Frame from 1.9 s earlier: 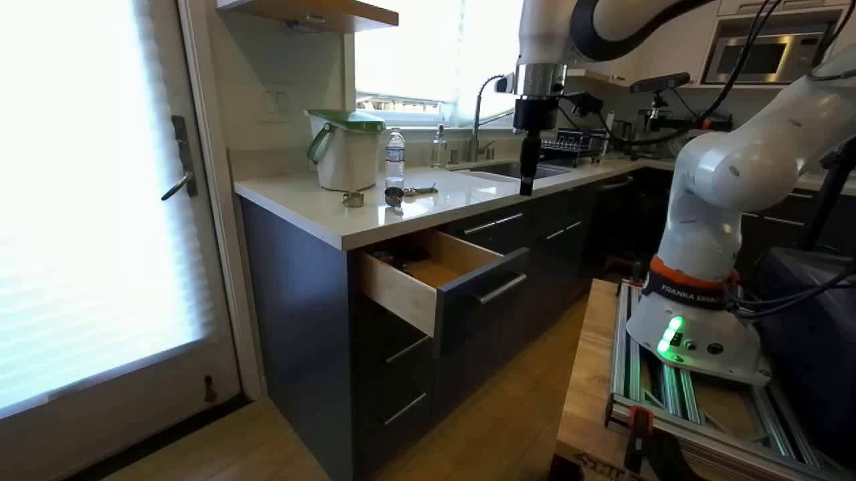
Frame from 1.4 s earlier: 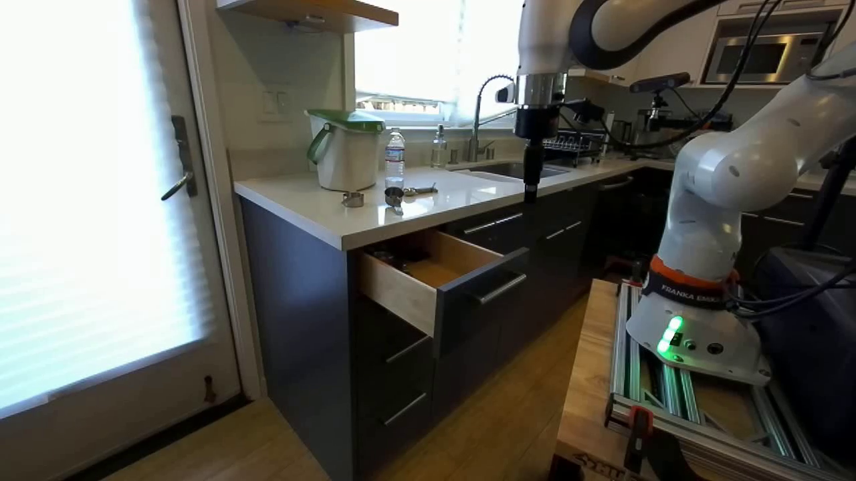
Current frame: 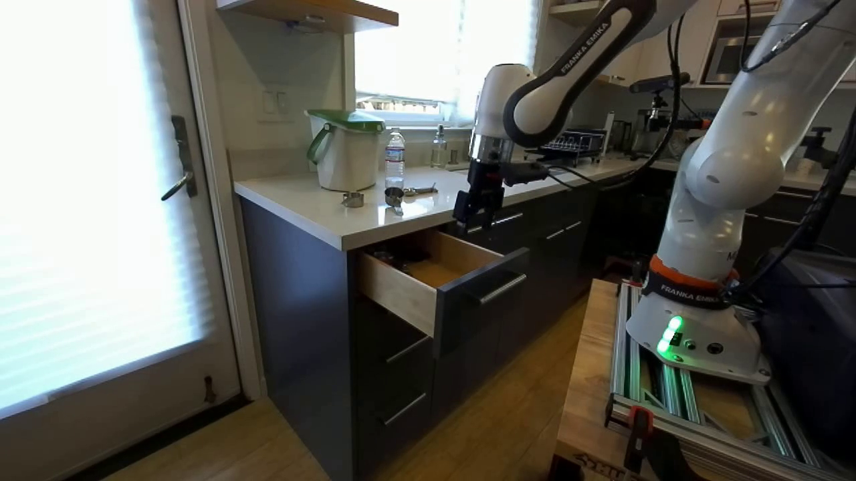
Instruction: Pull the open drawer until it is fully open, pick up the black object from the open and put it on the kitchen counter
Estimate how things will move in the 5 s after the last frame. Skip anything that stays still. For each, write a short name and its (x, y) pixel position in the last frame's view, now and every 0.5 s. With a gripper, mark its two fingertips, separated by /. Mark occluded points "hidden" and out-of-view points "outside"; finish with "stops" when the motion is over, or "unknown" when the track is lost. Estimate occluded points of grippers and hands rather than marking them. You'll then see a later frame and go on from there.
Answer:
wooden drawer with dark front: (436, 279) (436, 279) (436, 279) (437, 279) (446, 284) (458, 290) (463, 292) (467, 295) stops
round black object: (416, 255) (416, 255) (416, 255) (416, 255) (424, 260) (434, 264) (438, 265) (443, 267) stops
pile of metal utensils: (383, 258) (383, 258) (383, 258) (383, 258) (392, 261) (401, 264) (404, 265) stops
gripper: (484, 229)/(463, 237) (489, 238)/(469, 249) (492, 248)/(472, 259) (499, 263)/(478, 273) (513, 268)/(493, 279) (531, 272)/(513, 285) (539, 274)/(521, 286) (547, 272)/(529, 284) (523, 268)/(505, 279) (477, 249)/(456, 256) (476, 248)/(455, 255)

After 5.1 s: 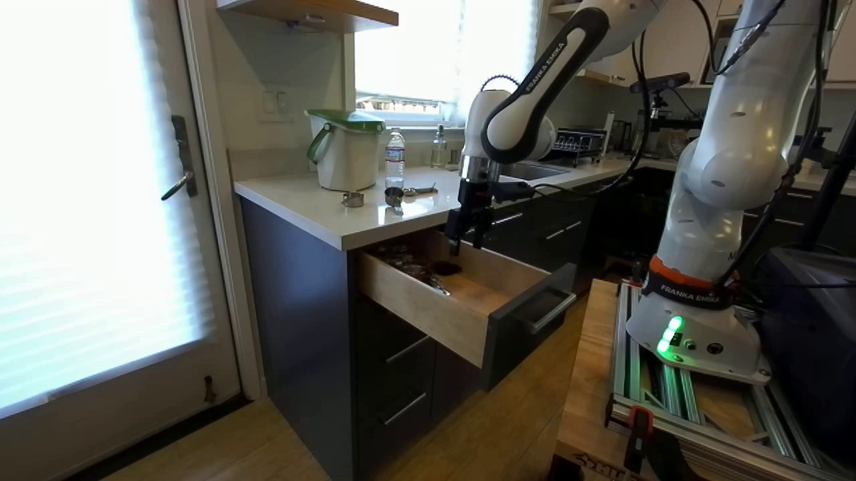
round black object: (445, 269) (445, 269) (445, 269) (445, 269) (445, 269) (444, 270) (450, 273) (459, 277) (468, 282) stops
gripper: (475, 248)/(455, 255) (462, 254)/(449, 257) (457, 264)/(456, 264) (449, 265)/(449, 265) (442, 264)/(442, 264) (439, 267)/(438, 267) (443, 270)/(442, 270) (455, 276)/(455, 276) (462, 283)/(462, 283) (456, 278)/(455, 278) (447, 271)/(447, 271)

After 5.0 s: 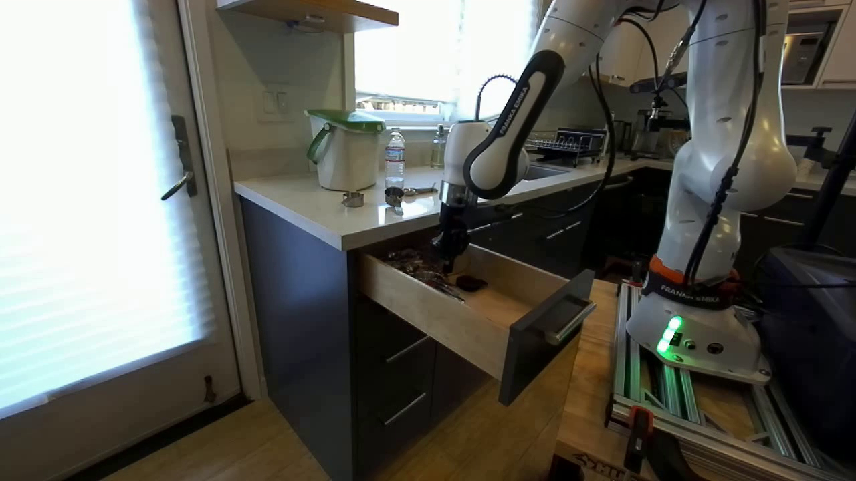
gripper: (447, 271)/(447, 271) (465, 268)/(459, 270) (472, 263)/(455, 267) (475, 262)/(454, 267) (489, 259)/(466, 265) (490, 253)/(466, 265) (488, 250)/(463, 262) (487, 251)/(465, 264) (480, 260)/(467, 269) (474, 268)/(461, 278) (471, 275)/(460, 284)

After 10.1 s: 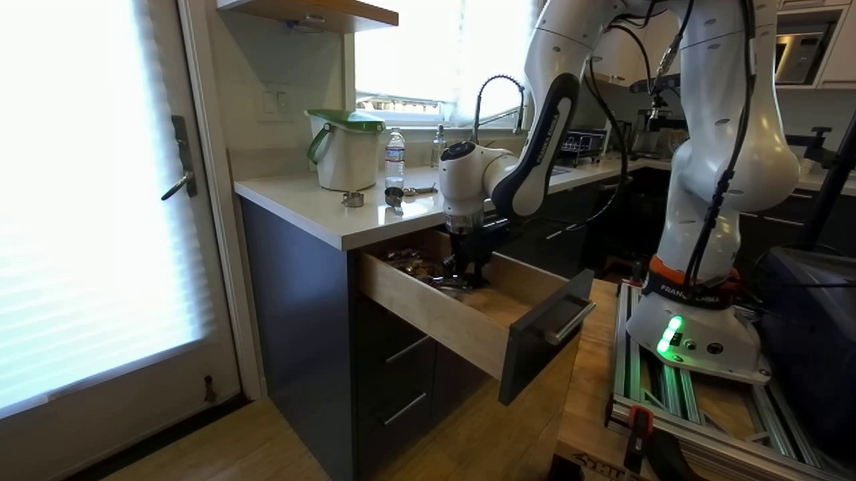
gripper: (477, 277)/(462, 285) (470, 279)/(464, 283) (467, 287)/(463, 290) (467, 294)/(464, 297) (468, 293)/(464, 296) (478, 289)/(474, 292) (480, 284)/(475, 287) (488, 277)/(469, 290) (487, 280)/(464, 294) (480, 287)/(465, 295) (476, 282)/(461, 290)

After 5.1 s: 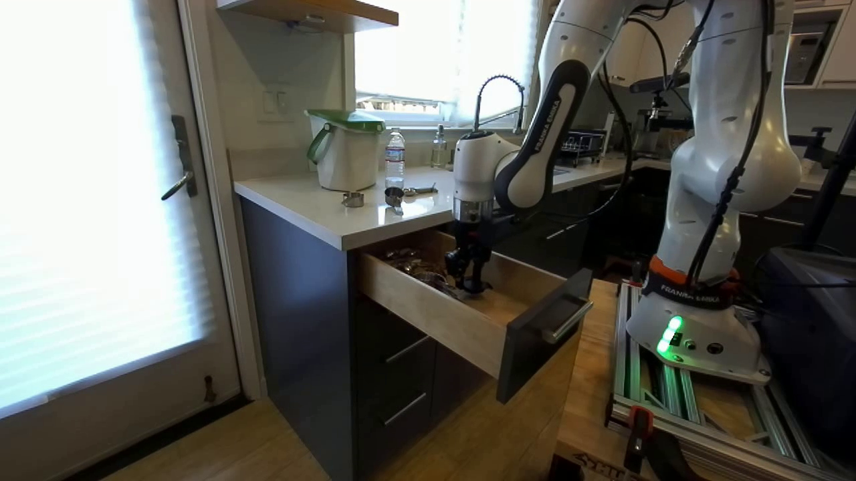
round black object: (475, 286) (464, 256) (448, 221) (427, 203) (404, 191) (383, 187) (366, 198) (359, 210) stops
gripper: (475, 279)/(460, 287) (464, 250)/(449, 255) (446, 212)/(432, 211) (444, 208)/(431, 207) (408, 171)/(395, 170) (380, 179)/(368, 184) (363, 189)/(352, 197) (356, 202)/(345, 211) (355, 202)/(342, 213) (355, 193)/(337, 205) (376, 172)/(353, 176)

